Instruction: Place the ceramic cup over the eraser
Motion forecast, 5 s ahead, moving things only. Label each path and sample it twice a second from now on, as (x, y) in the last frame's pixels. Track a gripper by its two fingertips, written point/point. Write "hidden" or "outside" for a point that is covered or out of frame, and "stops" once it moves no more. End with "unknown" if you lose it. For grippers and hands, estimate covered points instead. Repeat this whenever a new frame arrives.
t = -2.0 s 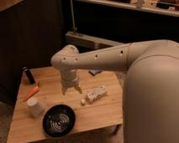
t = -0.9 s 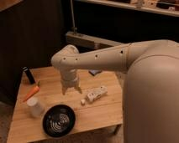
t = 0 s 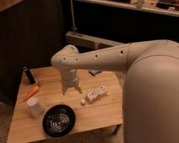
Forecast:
robot's right gripper: (64, 93)/(81, 91) (62, 89)/(79, 89) (50, 87)/(67, 86) (34, 91)/(53, 87) (21, 99)/(40, 92) (23, 101)/(41, 93) (26, 104)/(42, 97) (23, 108)/(40, 100) (21, 109)/(38, 100) (21, 108)/(38, 100) (25, 106)/(40, 99)

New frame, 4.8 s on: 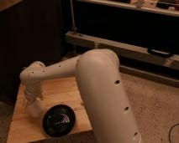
white ceramic cup: (35, 107) (35, 107) (35, 107) (35, 107) (35, 107) (35, 107) (36, 106) (37, 106) (36, 99) (34, 85) (40, 69)
robot's right gripper: (24, 107)/(40, 99) (29, 105)/(37, 100) (32, 103)/(34, 102) (33, 103)/(34, 102) (33, 103)/(34, 102) (33, 103)/(34, 102) (33, 103)/(34, 102) (35, 101)/(36, 100) (35, 93)/(36, 92) (32, 81)/(33, 80) (36, 63)/(37, 63)

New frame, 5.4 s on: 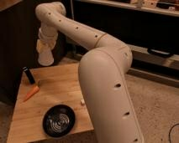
white ceramic cup: (46, 56) (45, 54) (38, 55) (33, 55) (29, 55) (29, 55) (29, 55) (29, 55) (29, 55) (29, 56) (24, 62)
robot's right gripper: (45, 49)/(47, 49) (44, 47)/(45, 47) (37, 48)/(38, 48) (31, 48)/(32, 47) (27, 48)/(28, 48) (27, 48)/(28, 48) (27, 48)/(28, 48) (27, 48)/(28, 48) (27, 48)/(28, 48) (26, 50)/(27, 49) (22, 57)/(23, 57)

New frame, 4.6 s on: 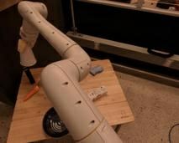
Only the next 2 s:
white ceramic cup: (28, 56) (24, 64) (22, 62) (23, 61) (24, 62)
robot's right gripper: (24, 51)/(25, 51) (21, 57)/(21, 56) (19, 55)/(19, 54) (20, 55)/(20, 54) (21, 55)/(21, 54)

